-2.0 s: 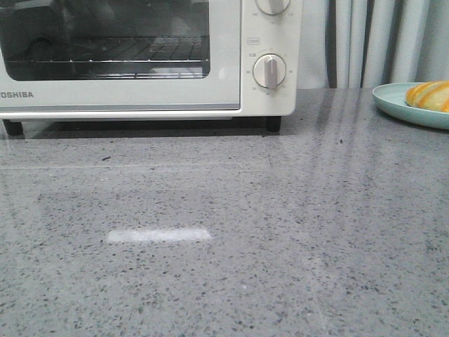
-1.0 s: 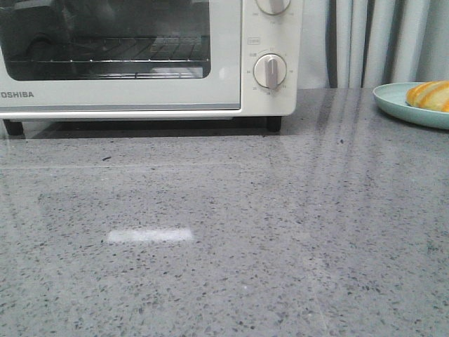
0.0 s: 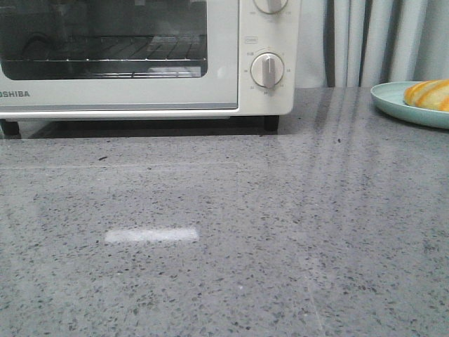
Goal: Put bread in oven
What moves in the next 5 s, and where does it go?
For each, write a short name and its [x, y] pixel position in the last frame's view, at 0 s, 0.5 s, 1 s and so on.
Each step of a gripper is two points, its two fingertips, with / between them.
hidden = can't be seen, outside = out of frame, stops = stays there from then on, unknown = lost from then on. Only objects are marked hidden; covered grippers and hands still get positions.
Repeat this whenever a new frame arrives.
toaster oven glass door: [112, 34] [112, 34] [112, 34] [112, 34] [110, 53] [108, 98] [107, 139] stops
left gripper: outside outside outside outside [19, 55]/[22, 36] [17, 97]/[22, 75] [15, 139]/[22, 114] outside outside outside outside

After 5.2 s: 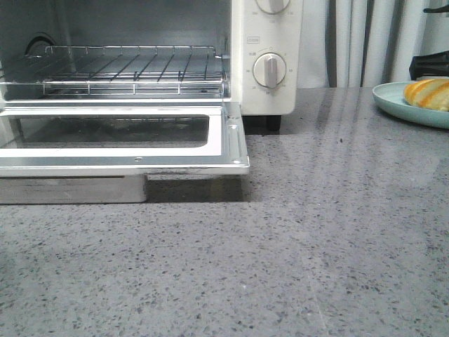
golden croissant bread: [437, 95] hidden hidden [58, 21] [77, 35] [96, 50] stops
right gripper: [414, 79]/[445, 81] outside outside [88, 43]/[104, 25] outside outside outside outside outside outside outside

